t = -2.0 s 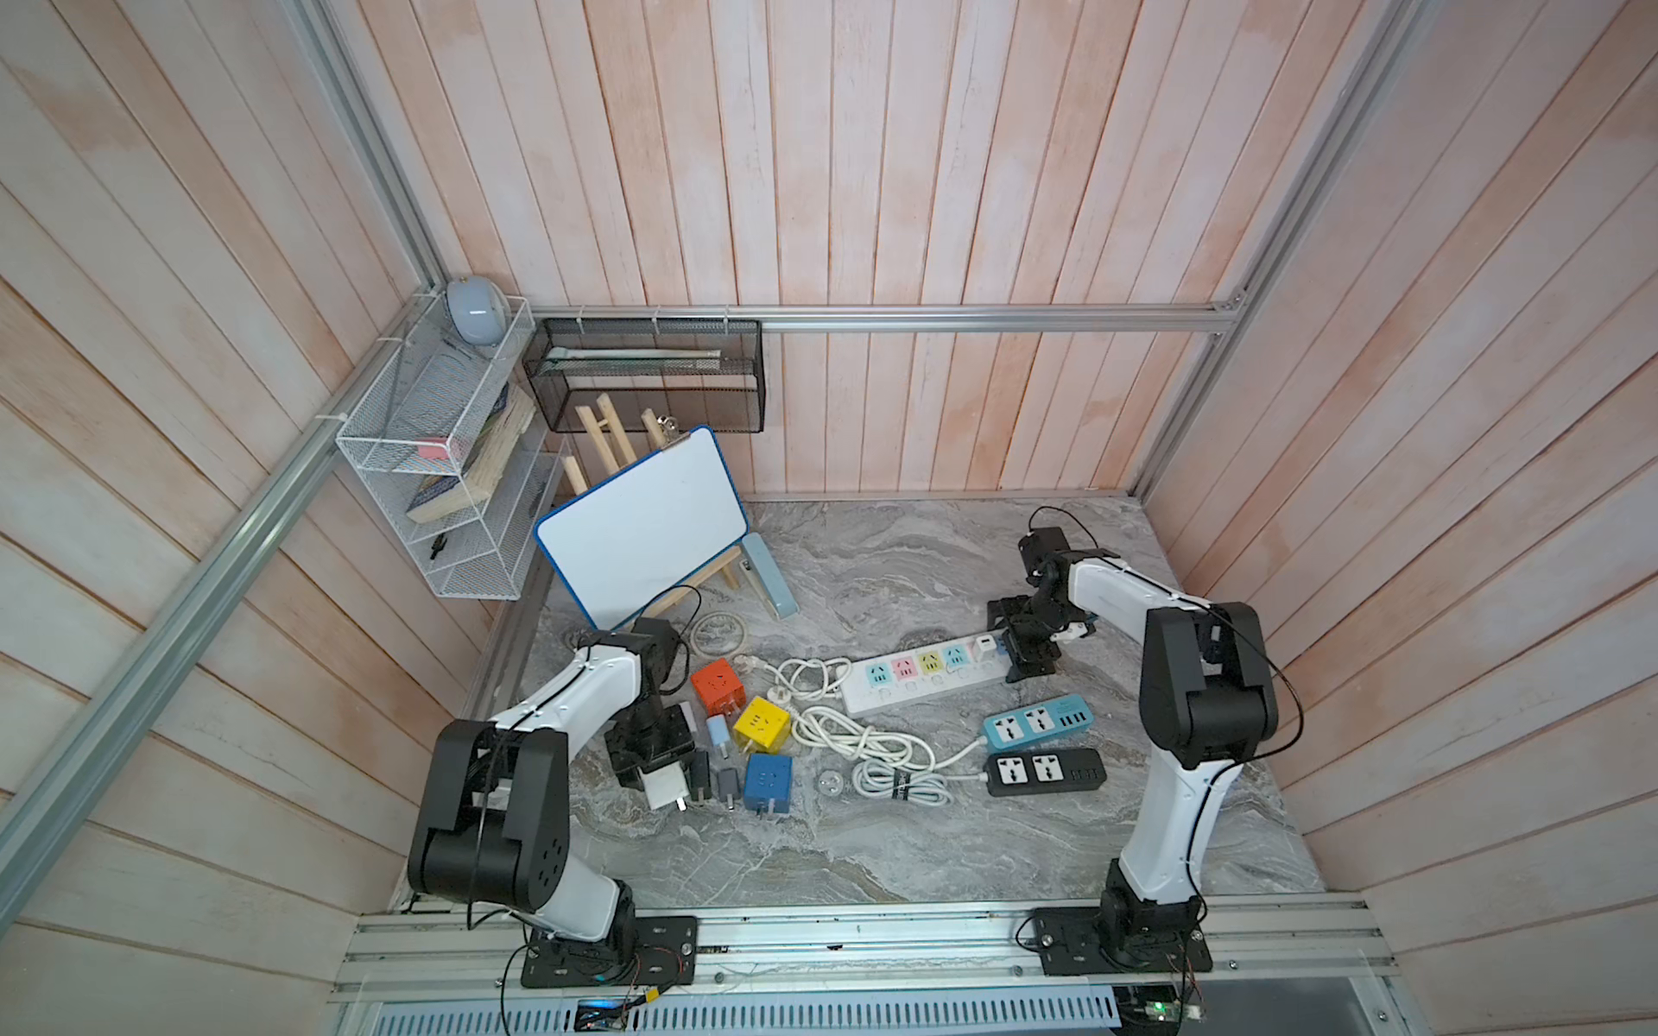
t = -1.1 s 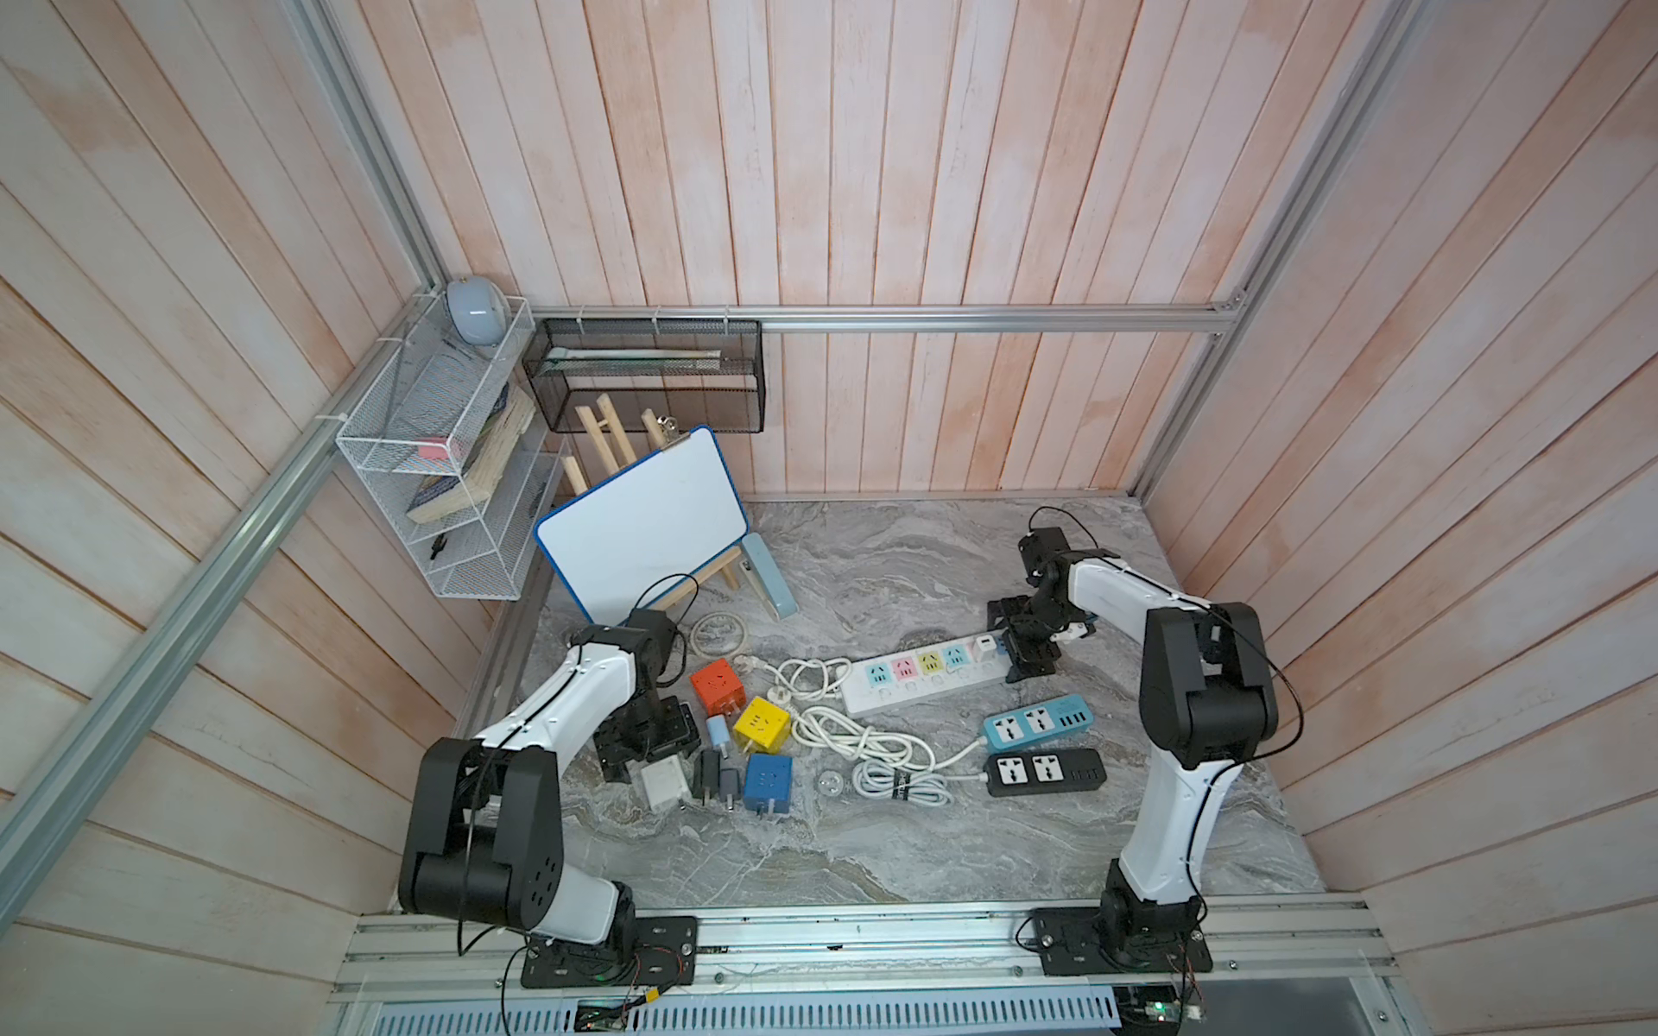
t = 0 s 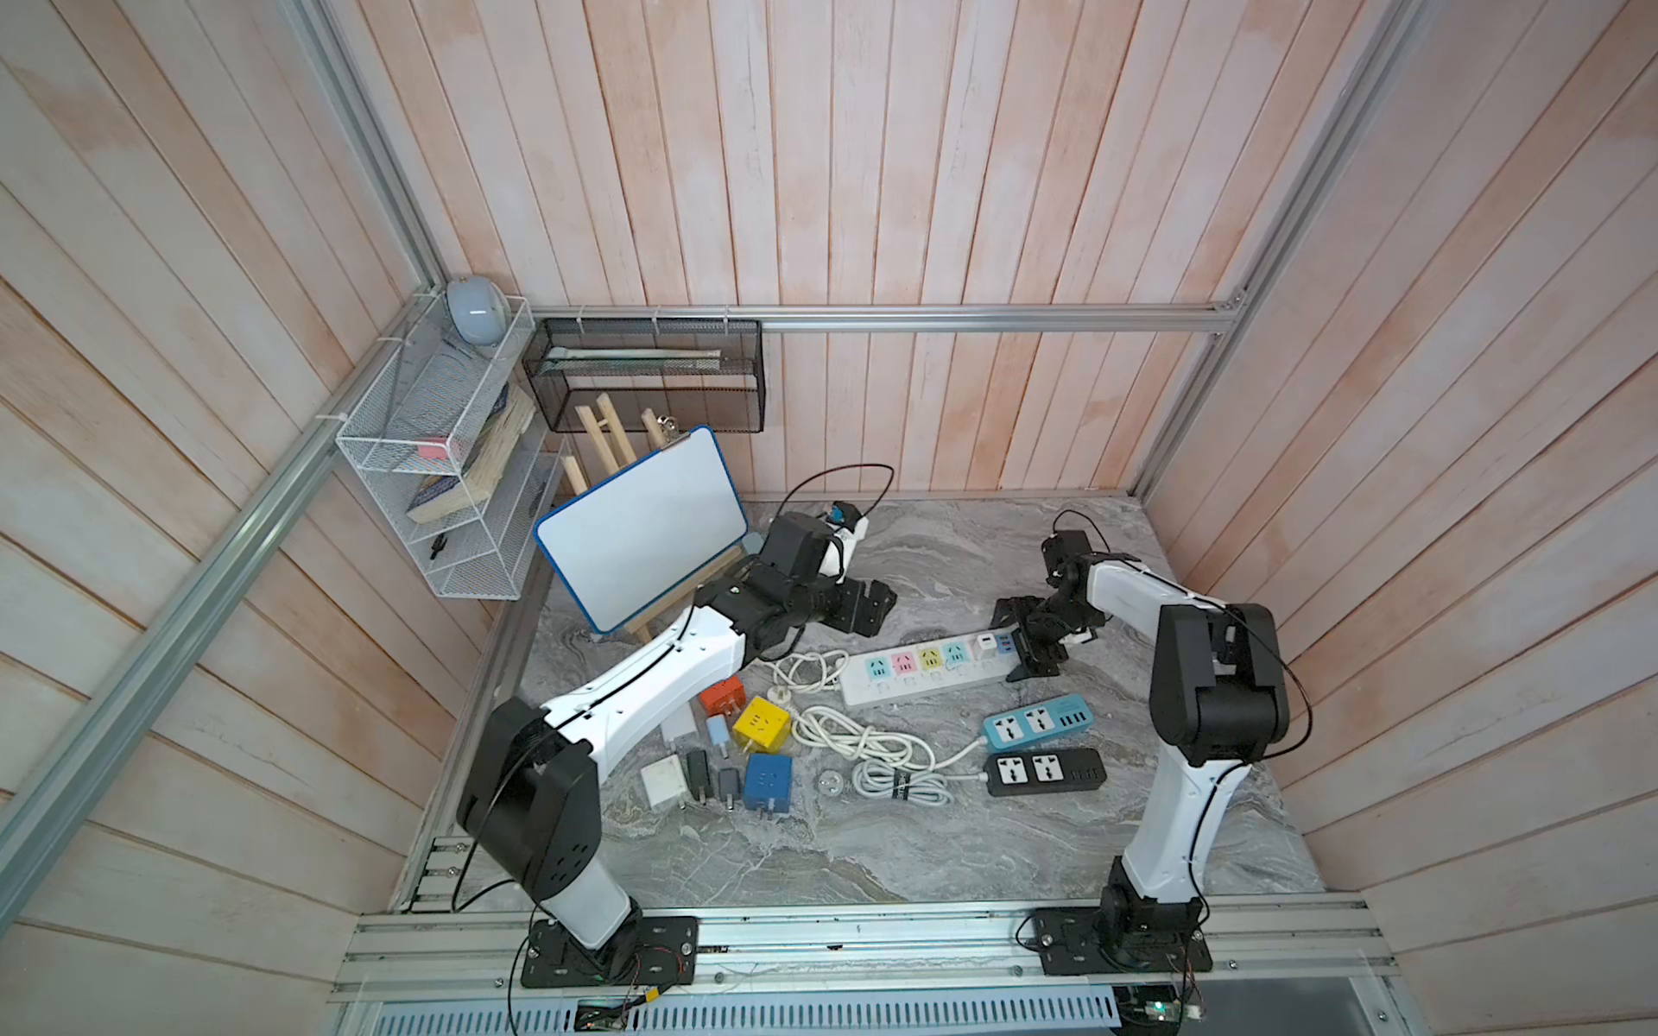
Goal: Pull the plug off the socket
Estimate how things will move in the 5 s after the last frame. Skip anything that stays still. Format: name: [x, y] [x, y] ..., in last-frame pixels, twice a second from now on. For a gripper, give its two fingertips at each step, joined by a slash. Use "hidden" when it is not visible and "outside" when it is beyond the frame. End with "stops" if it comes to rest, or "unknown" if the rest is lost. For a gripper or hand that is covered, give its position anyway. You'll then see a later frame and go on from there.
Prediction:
robot's left gripper: [837, 580]/[893, 600] [922, 608]/[962, 643] [956, 622]/[988, 666] [953, 631]/[978, 669] [953, 626]/[976, 658] [963, 634]/[977, 654] [965, 637]/[974, 649] [965, 636]/[973, 649] [965, 634]/[974, 647] [975, 603]/[983, 617] [971, 566]/[982, 579]

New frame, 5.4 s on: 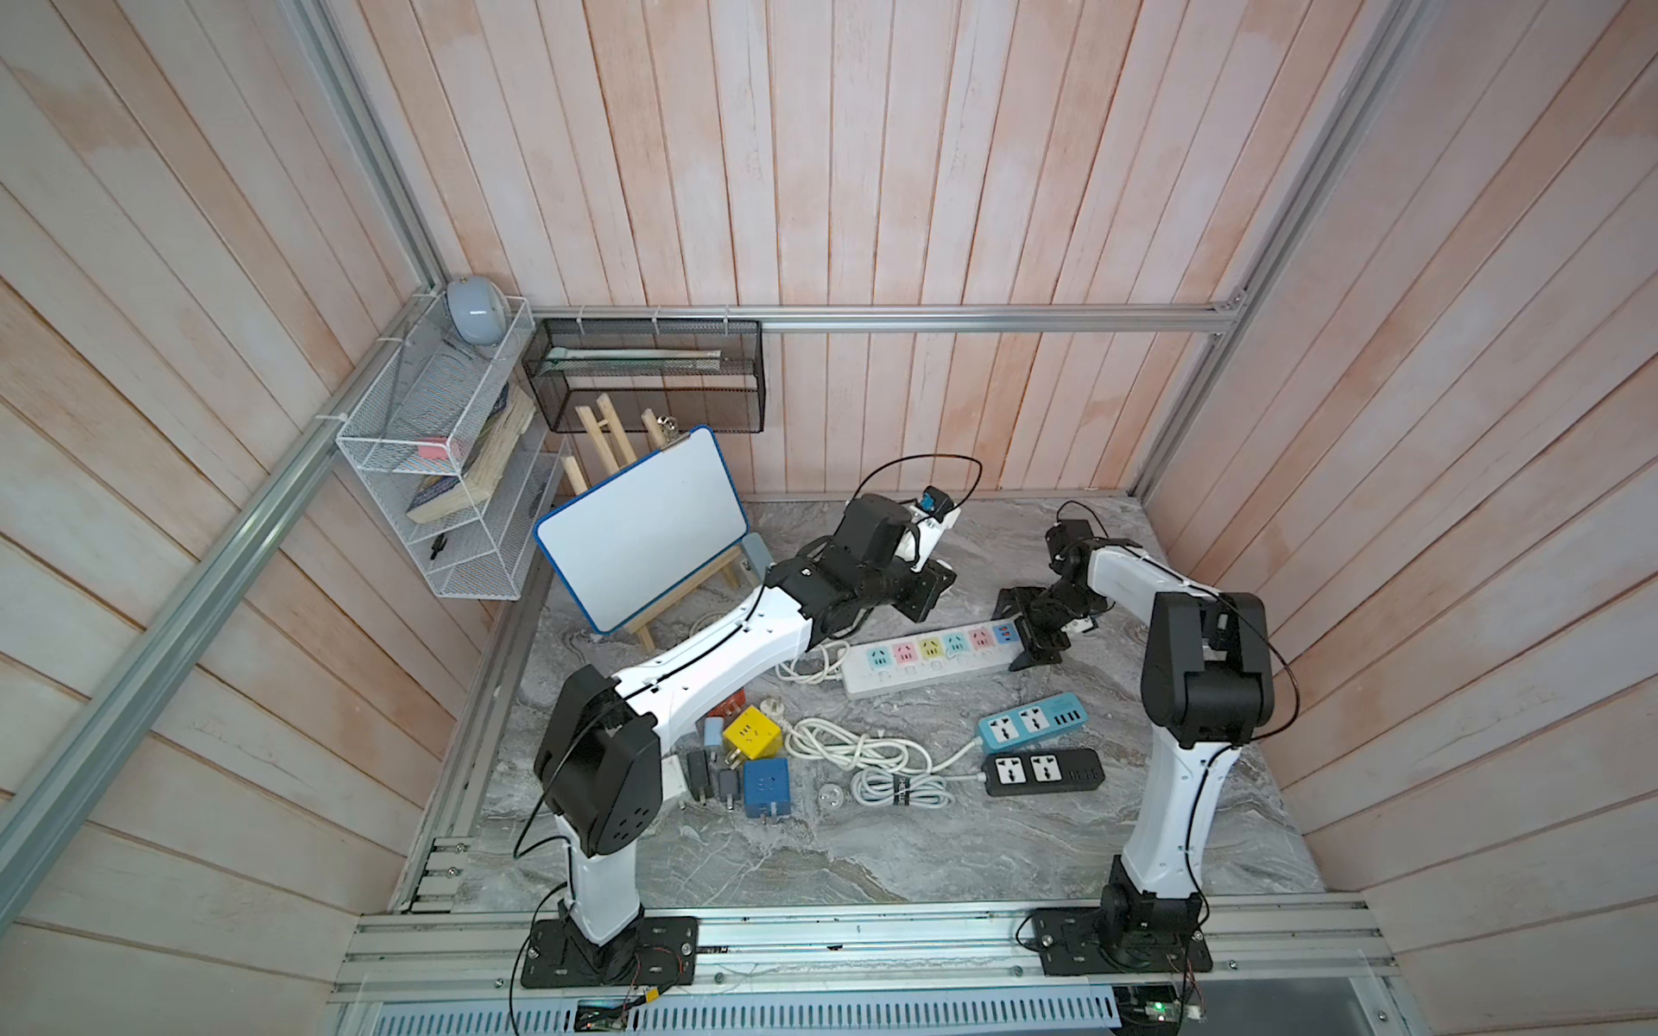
small white plug: hidden [839, 720] [814, 799] [804, 835] stops
robot's left gripper: [935, 568]/[950, 578] [851, 685]/[868, 687] [806, 795]/[825, 795] [797, 832]/[816, 835] [793, 825]/[822, 832] [810, 773]/[856, 782] [700, 646]/[766, 625] [589, 674]/[654, 641] [588, 663]/[654, 649] [599, 649]/[663, 640] [590, 631]/[655, 620]
robot's right gripper: [996, 622]/[1011, 666] [997, 611]/[1015, 663] [1005, 612]/[1027, 663] [1012, 611]/[1037, 662] [1015, 601]/[1040, 653] [1024, 586]/[1052, 639] [1084, 542]/[1134, 588] [1124, 582]/[1180, 628] [1092, 629]/[1155, 655] [1077, 616]/[1140, 633] [1078, 622]/[1142, 639]

